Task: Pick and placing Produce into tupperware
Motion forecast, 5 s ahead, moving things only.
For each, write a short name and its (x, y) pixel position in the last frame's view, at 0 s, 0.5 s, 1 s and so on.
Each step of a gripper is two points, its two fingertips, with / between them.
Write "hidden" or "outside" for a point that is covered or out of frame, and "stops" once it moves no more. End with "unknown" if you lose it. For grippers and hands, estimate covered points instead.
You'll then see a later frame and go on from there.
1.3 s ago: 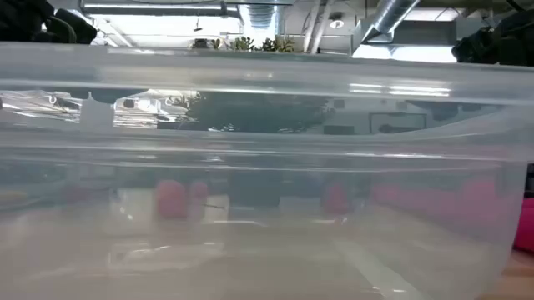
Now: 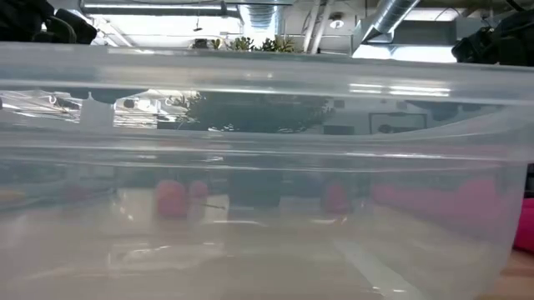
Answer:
red strawberry: (478, 200) (478, 200) (478, 200) (478, 200) (478, 200) (478, 200) (478, 200) (478, 200) (478, 200) (478, 200) (440, 165)
robot's left gripper: (148, 88)/(138, 82) (148, 88)/(138, 82) (148, 88)/(138, 82) (149, 85)/(142, 71) (148, 95)/(148, 77) (148, 94)/(149, 78) (150, 70)/(148, 53) (150, 78)/(149, 59) (150, 80)/(149, 60) (150, 76)/(148, 55) (150, 76)/(148, 55)
robot's right gripper: (410, 86)/(402, 94) (410, 86)/(402, 94) (410, 86)/(402, 94) (409, 86)/(401, 88) (416, 23)/(406, 44) (416, 34)/(405, 54) (414, 15)/(403, 40) (409, 98)/(416, 113) (441, 136)/(462, 148) (458, 192)/(481, 197) (460, 186)/(461, 187)

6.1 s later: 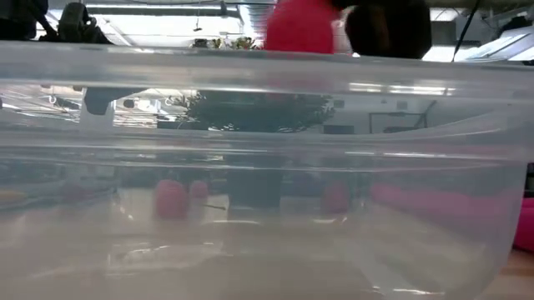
red strawberry: (300, 35) (285, 161) (279, 192) (276, 198) (274, 202) stops
robot's left gripper: (149, 83)/(147, 63) (148, 85)/(146, 65) (148, 84)/(145, 64) (149, 80)/(145, 61) (149, 79)/(144, 59) (144, 63)/(132, 41) (143, 69)/(136, 50) (86, 128)/(80, 116) (27, 132)/(30, 114) outside/(6, 155) outside
robot's right gripper: (271, 29)/(272, 30) (255, 93)/(261, 99) (272, 62)/(282, 73) (366, 81)/(371, 80) (407, 139)/(411, 135) outside outside outside outside/(503, 2) outside outside

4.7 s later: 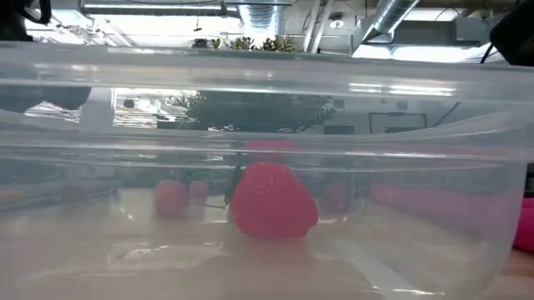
yellow pepper: (5, 198) (5, 198) (8, 199) (15, 199) (20, 190) (28, 161) (53, 203) (45, 216) (38, 226) (38, 226) (41, 209)
robot's left gripper: outside/(3, 172) outside/(0, 186) (0, 192)/(6, 189) (6, 190)/(7, 189) (15, 185)/(15, 185) (61, 115)/(61, 115) outside (5, 109)/outside outside outside (10, 224)/outside

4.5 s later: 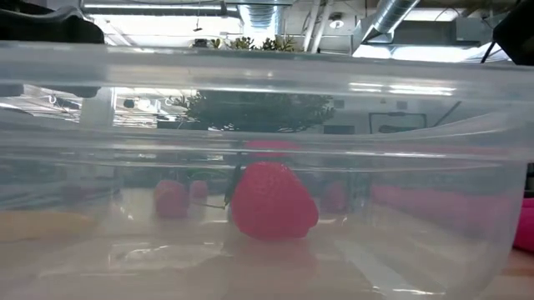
yellow pepper: (38, 226) (41, 209) (45, 192) (75, 111) (130, 27) (141, 74) (146, 223) (137, 232) stops
robot's left gripper: outside (10, 224)/outside outside (16, 109)/(16, 109) (92, 21)/(92, 21) (110, 53)/(108, 50) (130, 94)/(103, 53) outside outside (92, 24)/outside (82, 101)/(71, 81)
robot's right gripper: outside outside outside outside outside outside outside outside outside outside outside/(497, 2)

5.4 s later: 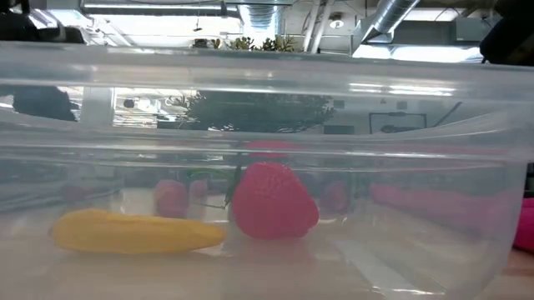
dark red cherry: (73, 193) (75, 193) (82, 194) (80, 193) (80, 187) (80, 179) (79, 171) (118, 2) hidden (204, 55) (194, 108)
robot's left gripper: (80, 135)/(74, 122) (74, 171)/(67, 167) (76, 189)/(66, 186) (85, 187)/(76, 183) (85, 187)/(81, 185) (83, 184)/(83, 184) (85, 162)/(85, 162) (122, 1)/(122, 1) outside (194, 65)/(194, 65) (199, 79)/(187, 52)

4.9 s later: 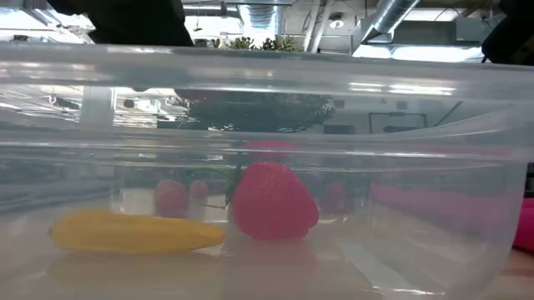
dark red cherry: (191, 83) (206, 212) stops
robot's left gripper: (194, 74)/(187, 59) (237, 20)/outside outside outside outside outside stops
robot's right gripper: outside/(497, 1) outside/(450, 20) (380, 69)/(377, 80) (367, 90)/(366, 98) (363, 142)/(366, 147) (364, 139)/(367, 145) (337, 198)/(342, 200) (345, 195)/(348, 194) (346, 196)/(347, 193) (347, 200)/(347, 198) (341, 196)/(341, 193)

